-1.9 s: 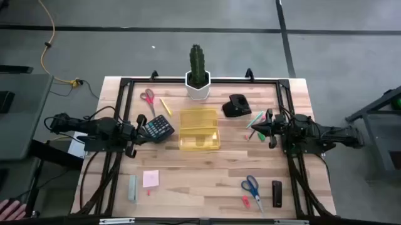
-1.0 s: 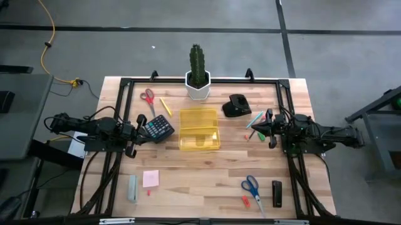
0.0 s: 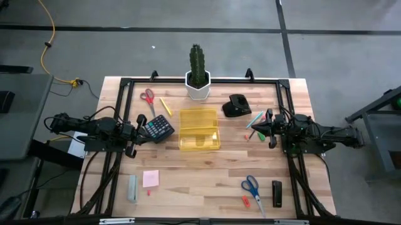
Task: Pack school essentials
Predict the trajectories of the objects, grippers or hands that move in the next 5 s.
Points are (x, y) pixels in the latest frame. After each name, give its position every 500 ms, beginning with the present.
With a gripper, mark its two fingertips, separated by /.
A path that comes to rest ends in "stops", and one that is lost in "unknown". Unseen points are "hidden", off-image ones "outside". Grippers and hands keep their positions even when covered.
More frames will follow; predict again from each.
robot's left gripper: (155, 141)/(155, 141) (155, 141)/(155, 141) (155, 141)/(155, 141) (155, 141)/(155, 141) (141, 116)/(141, 116) (155, 111)/(155, 111) (156, 108)/(156, 108) (159, 111)/(159, 111) (161, 100)/(161, 101) (156, 100)/(160, 100) (160, 101)/(167, 99)
robot's right gripper: (251, 127)/(251, 127) (251, 127)/(251, 127) (251, 127)/(251, 127) (251, 127)/(251, 127) (251, 127)/(251, 127) (251, 127)/(251, 127) (266, 107)/(266, 107) (265, 101)/(265, 101) (255, 101)/(255, 101) stops

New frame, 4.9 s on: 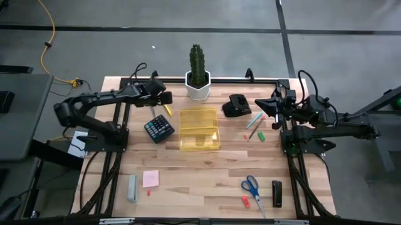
yellow pen: (166, 107) (166, 107) (163, 108) (163, 96) (168, 95) (175, 107) (189, 122) (195, 134) stops
robot's left gripper: (157, 101)/(164, 100) (159, 107)/(166, 105) (160, 108)/(161, 108) (161, 95)/(161, 95) (170, 84)/(170, 84) (178, 109)/(178, 109) (193, 118)/(193, 119) (196, 135)/(197, 135) (196, 139)/(196, 140) (203, 130)/(204, 135) (175, 99)/(174, 107)

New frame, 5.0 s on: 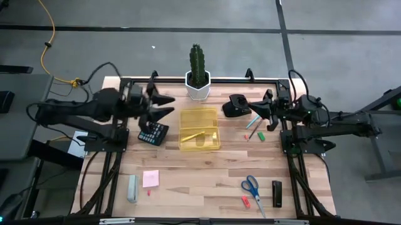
blue-handled scissors: (253, 193) (253, 193) (253, 193) (253, 193) (253, 193) (253, 193) (253, 193) (253, 188) (245, 167) (237, 145) (214, 122)
robot's left gripper: (175, 99)/(174, 107) (171, 100)/(171, 108) (172, 106)/(173, 109) (176, 111)/(176, 111) (176, 109)/(176, 109) (176, 109)/(176, 109) (176, 109)/(176, 109) (176, 109)/(176, 109) (176, 109)/(176, 109) (176, 109)/(176, 109) (176, 114)/(176, 114)
robot's right gripper: (247, 105)/(247, 105) (249, 101)/(249, 101) (240, 116)/(241, 109) (249, 165)/(254, 161) (253, 186)/(259, 184) (249, 188)/(254, 185) (248, 187)/(255, 183) (252, 181)/(255, 180) (253, 170)/(255, 169) (233, 140)/(233, 138) (209, 116)/(209, 114)

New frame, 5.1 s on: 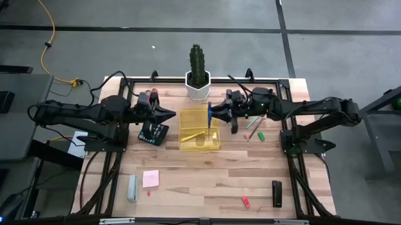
yellow pen: (193, 136) (193, 136) (195, 137) (198, 139) (202, 139) hidden (202, 139) (202, 139) hidden (202, 139) (202, 137)
blue-handled scissors: (209, 117) (207, 118) (204, 129) (203, 138) (205, 143) (204, 144) (204, 144) (205, 144) (206, 147) (205, 145) (203, 141)
translucent yellow pencil case: (199, 128) (199, 128) (201, 129) (204, 130) (208, 131) (208, 131) (208, 131) (208, 132) (207, 134) (208, 133) (208, 129)
robot's right gripper: (209, 114)/(208, 112) (205, 114)/(205, 112) (194, 128)/(194, 125) (196, 140)/(196, 137) (198, 146)/(197, 140) (203, 145)/(201, 136) (196, 137)/(196, 136) (195, 137)/(195, 137) (196, 143)/(196, 143) (196, 139)/(196, 139) (192, 130)/(192, 130)

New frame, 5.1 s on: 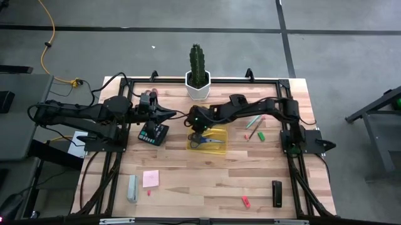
red-handled scissors: (150, 101) (150, 101) (150, 101) (150, 101) (150, 101) (150, 101) (150, 101) (154, 100) (158, 104) (165, 110) (170, 111)
robot's left gripper: (176, 113)/(176, 113) (176, 113)/(176, 113) (176, 112)/(176, 112) (176, 110)/(176, 110) (158, 90)/(164, 94) (148, 95)/(156, 96) (147, 96)/(155, 96) (154, 97)/(160, 98) (161, 103)/(166, 103) (170, 112)/(174, 113) (169, 103)/(174, 105)
robot's right gripper: (192, 129)/(192, 129) (212, 128)/(212, 128) (219, 113)/(219, 113) (221, 113)/(221, 113) stops

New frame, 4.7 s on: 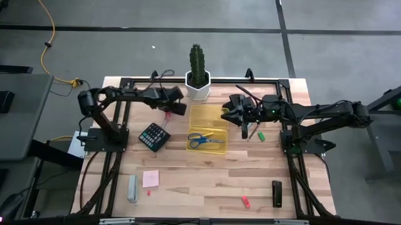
red-handled scissors: (168, 112) (172, 110) (176, 107) (184, 108) (210, 123) (209, 139) (210, 143) stops
robot's left gripper: (170, 108)/(175, 110) (171, 105)/(176, 106) (173, 104)/(177, 105) (186, 107)/(189, 110) (212, 125)/(213, 130) (214, 138)/(213, 143) (214, 137)/(212, 145) (203, 122)/(204, 132) (186, 112)/(186, 121) (176, 109)/(176, 118) (177, 108)/(177, 118)
robot's right gripper: (221, 117)/(221, 117) (221, 115)/(221, 115) (221, 115)/(221, 115) (221, 106)/(221, 106) (233, 90)/(233, 90) (232, 91)/(232, 91) (232, 91)/(232, 91) (231, 93)/(231, 93) (229, 97)/(229, 97) (229, 98)/(229, 98) (233, 125)/(235, 124)

